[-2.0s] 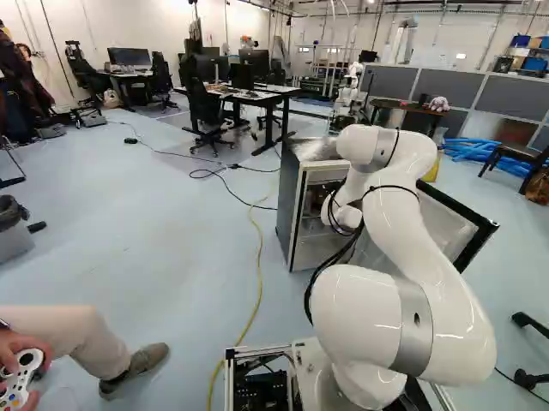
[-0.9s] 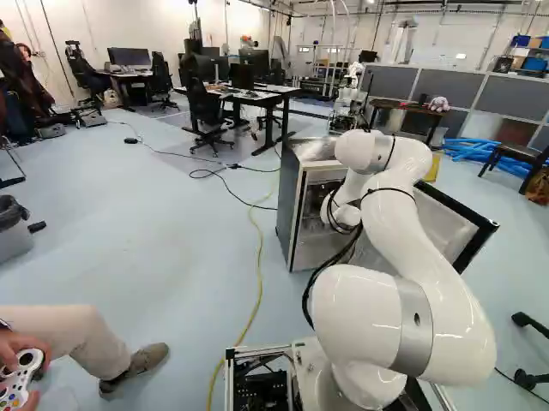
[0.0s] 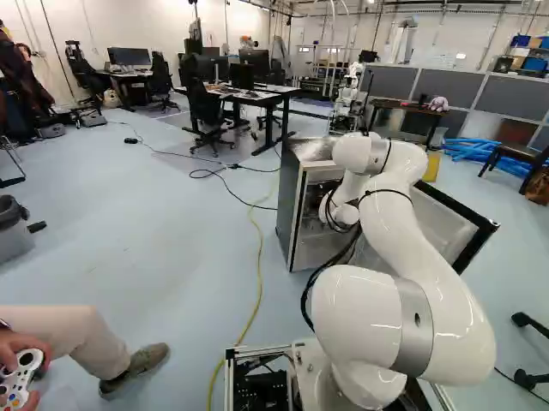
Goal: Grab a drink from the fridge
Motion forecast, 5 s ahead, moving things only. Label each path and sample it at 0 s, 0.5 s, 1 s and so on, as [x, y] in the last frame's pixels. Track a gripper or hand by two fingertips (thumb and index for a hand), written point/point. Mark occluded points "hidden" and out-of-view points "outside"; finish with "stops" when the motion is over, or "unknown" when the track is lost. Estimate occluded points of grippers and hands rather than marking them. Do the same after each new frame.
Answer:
red soda can: [318, 199] [318, 199] [318, 199] [320, 200] [323, 201] [326, 202] [329, 203] [332, 203] [335, 202] [339, 200] [341, 198]
human hand on the right: [3, 400]/[36, 392] [3, 400]/[37, 393] [3, 397]/[36, 393] [6, 395]/[35, 394] [9, 391]/[34, 394] [10, 387]/[33, 394] [8, 385]/[33, 394] [6, 386]/[33, 395] [4, 389]/[33, 395] [2, 393]/[33, 395] [1, 394]/[33, 395]
robot's right gripper: [312, 203]/[328, 201] [315, 202]/[323, 201] [315, 202]/[323, 201] [317, 205]/[325, 204] [319, 206]/[327, 205] [322, 204]/[330, 203] [325, 202]/[334, 202] [329, 200]/[338, 200] [331, 197]/[341, 196] [333, 195]/[343, 194] [335, 193]/[346, 192]

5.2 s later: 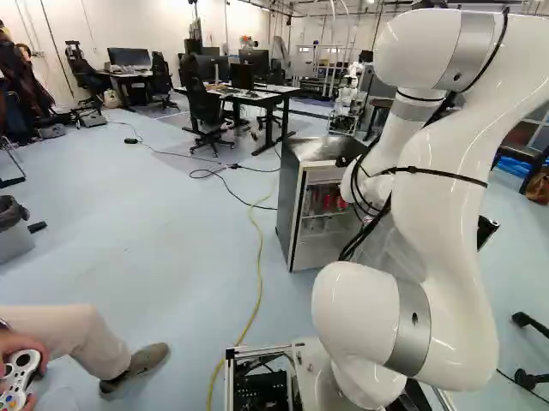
red soda can: [342, 198] [346, 196] [348, 193] [350, 188] [350, 179] [352, 172] [354, 167] [356, 163] [354, 160] [353, 155] [352, 150]
human hand on the left: [3, 374]/[43, 371] [4, 374]/[43, 371] [9, 374]/[43, 371] [12, 373]/[43, 371] stops
robot's right gripper: [337, 193]/[347, 192] [339, 192]/[350, 191] [341, 189]/[352, 188] [343, 183]/[354, 182] [343, 174]/[355, 173] [344, 167]/[356, 165] [347, 162]/[359, 161] [349, 157]/[361, 156] [348, 158]/[360, 157] [348, 151]/[359, 150] [346, 146]/[358, 145]

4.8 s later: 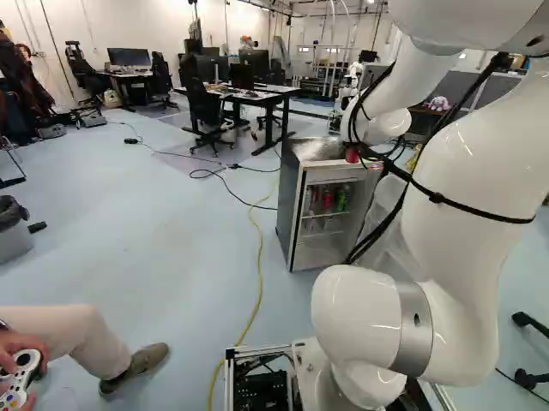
red soda can: [353, 151] [350, 150] [347, 148] [344, 147] [340, 145] [335, 143] [331, 141] [328, 140] [324, 138] [322, 137] [320, 136]
robot's right gripper: [347, 146]/[359, 146] [345, 145]/[356, 145] [341, 144]/[353, 143] [338, 142]/[349, 142] [334, 140]/[345, 140] [331, 138]/[341, 139] [327, 137]/[338, 137] [324, 135]/[334, 135] [321, 134]/[331, 134] [318, 133]/[328, 133] [316, 132]/[326, 132]

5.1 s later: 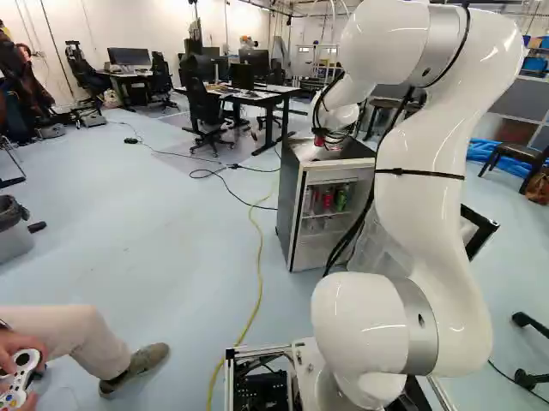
human hand on the left: [14, 372]/[42, 370] [10, 372]/[41, 370] [10, 372]/[41, 370] [10, 372]/[41, 370] [10, 372]/[41, 370] [10, 372]/[42, 370] [9, 372]/[43, 370] [4, 373]/[43, 370] [2, 374]/[43, 370] stops
human hand on the right: [5, 387]/[34, 393] [5, 386]/[35, 392] [5, 386]/[34, 393] [5, 386]/[33, 393] [5, 386]/[33, 393] [4, 393]/[35, 392] [3, 406]/[37, 391] [5, 404]/[36, 392] [10, 397]/[34, 393] [6, 391]/[33, 393] [3, 388]/[34, 393]
robot's right gripper: [316, 132]/[325, 132] [314, 131]/[324, 131] [314, 131]/[324, 131] [314, 135]/[323, 135] [313, 137]/[323, 137] [313, 138]/[323, 138] [313, 138]/[323, 138] [306, 138]/[332, 138] [307, 141]/[335, 141] [308, 145]/[337, 145] [315, 146]/[346, 146]

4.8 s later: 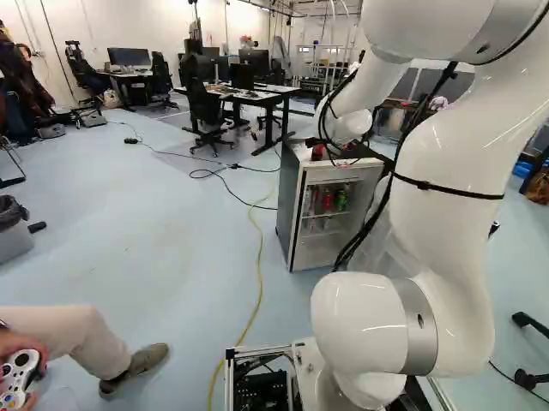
robot's right gripper: [311, 146]/[341, 146] [323, 149]/[356, 152] [338, 156]/[373, 162] [353, 161]/[392, 168] [371, 161]/[413, 169] [388, 167]/[434, 176] [405, 170]/[453, 181] [418, 170]/[467, 182] [429, 173]/[478, 187] [439, 175]/[488, 191] [448, 177]/[496, 195]

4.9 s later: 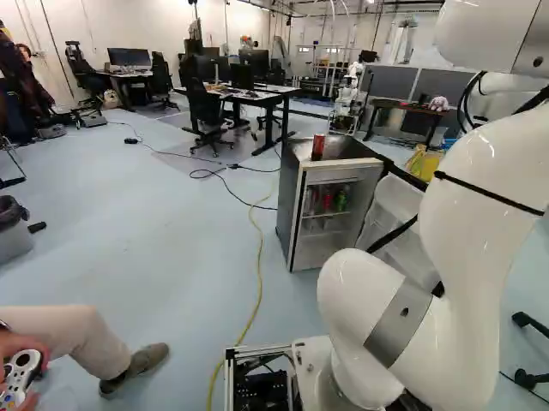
robot's right gripper: [446, 177]/[495, 194] [455, 178]/[502, 197] [458, 179]/[504, 199] [455, 185]/[496, 206] [450, 192]/[489, 213] [446, 199]/[484, 221] [446, 200]/[484, 222] [447, 202]/[485, 225] [443, 203]/[482, 226] [438, 203]/[477, 226] [434, 204]/[472, 227]

